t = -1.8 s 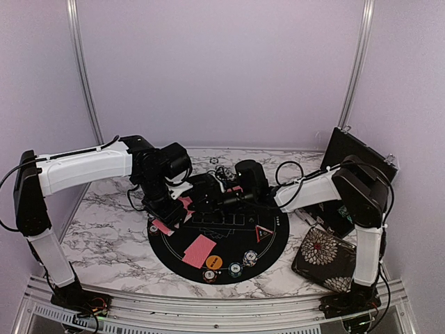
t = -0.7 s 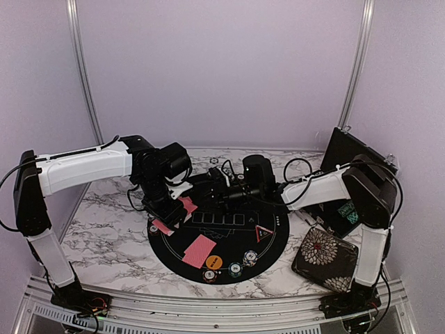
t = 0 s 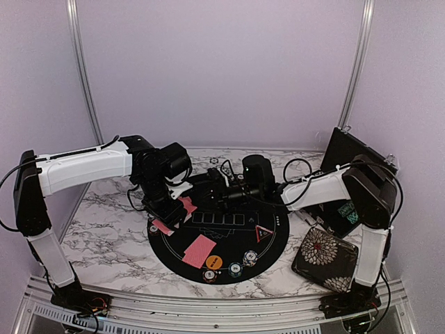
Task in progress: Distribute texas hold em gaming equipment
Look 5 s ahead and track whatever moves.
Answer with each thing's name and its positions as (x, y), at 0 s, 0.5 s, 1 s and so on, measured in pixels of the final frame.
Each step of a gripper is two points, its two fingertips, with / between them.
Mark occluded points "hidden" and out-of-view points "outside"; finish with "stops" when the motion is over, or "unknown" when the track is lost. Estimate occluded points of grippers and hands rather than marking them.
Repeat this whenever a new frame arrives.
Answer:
red-backed playing card: (183, 207) (183, 207) (183, 207) (184, 207) (187, 206) (193, 202) (200, 198) (201, 193) (191, 187) (184, 189) (179, 197)
right gripper: (196, 200)/(199, 207) (193, 202)/(197, 207) (192, 204)/(194, 207) (194, 204)/(196, 207) (199, 203)/(201, 206) (207, 199)/(208, 201) (215, 193)/(215, 196) (215, 187)/(216, 190) (204, 181)/(205, 184) (197, 184)/(198, 186) (190, 189)/(191, 193)

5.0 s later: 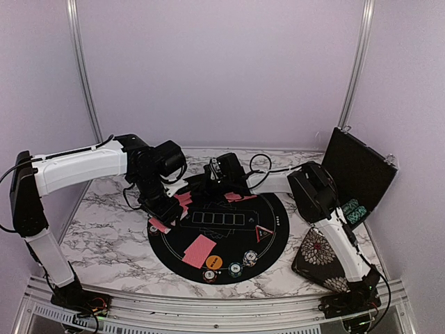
right gripper: (190, 189)/(191, 193) (189, 190)/(191, 193) (186, 188)/(191, 194) (185, 187)/(191, 194) (184, 185)/(191, 192) (184, 182)/(190, 191) (185, 183)/(191, 192) (195, 184)/(200, 194) (206, 185)/(210, 195) (214, 186)/(218, 198) (209, 190)/(212, 202)

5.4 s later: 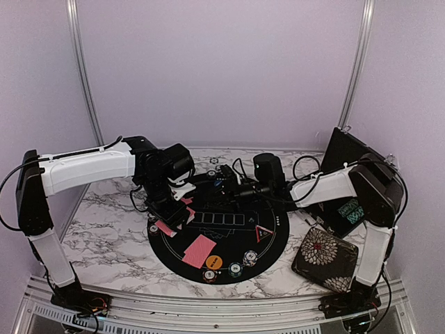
right gripper: (205, 193)/(209, 205) (195, 199)/(199, 209) (188, 202)/(193, 212) (184, 206)/(189, 214) (184, 206)/(188, 213) (185, 205)/(189, 211) (187, 205)/(190, 210) (189, 205)/(191, 210) (190, 205)/(192, 209) (192, 205)/(194, 208) (194, 203)/(196, 207)

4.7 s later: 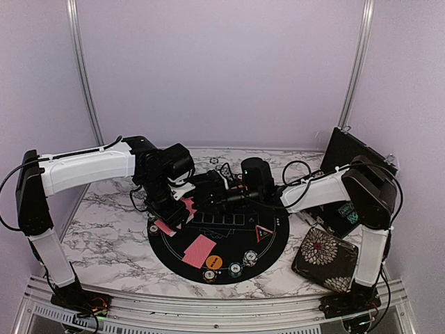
red-backed face card: (184, 209) (185, 208) (185, 208) (185, 208) (186, 208) (187, 208) (187, 208) (188, 207) (192, 205) (199, 200) (214, 197)
right gripper: (193, 205)/(194, 208) (195, 203)/(197, 207) (194, 202)/(196, 206) (194, 202)/(196, 205) (194, 202)/(196, 205) (195, 203)/(197, 206) (197, 204)/(199, 207) (199, 203)/(200, 206) (204, 200)/(206, 203) (215, 195)/(216, 198) (229, 192)/(230, 195)

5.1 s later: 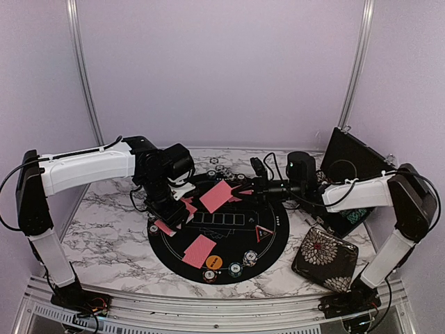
red-backed face card: (216, 196) (247, 191) (245, 202) (245, 205) (245, 211) (245, 216) stops
right gripper: (232, 191)/(232, 194) (255, 188)/(256, 191) (251, 200)/(250, 203) (250, 207)/(248, 209) (247, 212)/(245, 212) (243, 217)/(241, 214) (226, 202)/(225, 195) (206, 209)/(204, 201) (198, 209)/(196, 203) stops

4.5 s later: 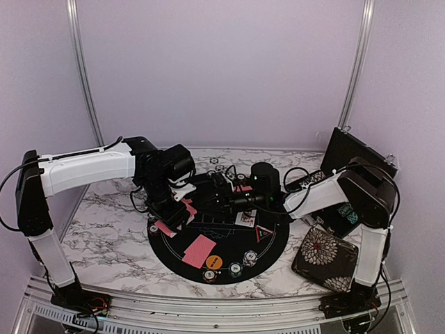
red-backed playing card: (184, 211) (184, 211) (184, 211) (184, 211) (184, 211) (183, 211) (185, 212) (194, 208) (214, 199) (235, 191) (234, 195)
right gripper: (195, 209)/(193, 204) (196, 209)/(193, 204) (196, 209)/(194, 204) (197, 210)/(194, 205) (196, 211)/(194, 206) (195, 211)/(194, 208) (198, 210)/(197, 208) (208, 206)/(207, 203) (228, 196)/(227, 193) (244, 191)/(244, 189) (241, 196)/(239, 199)

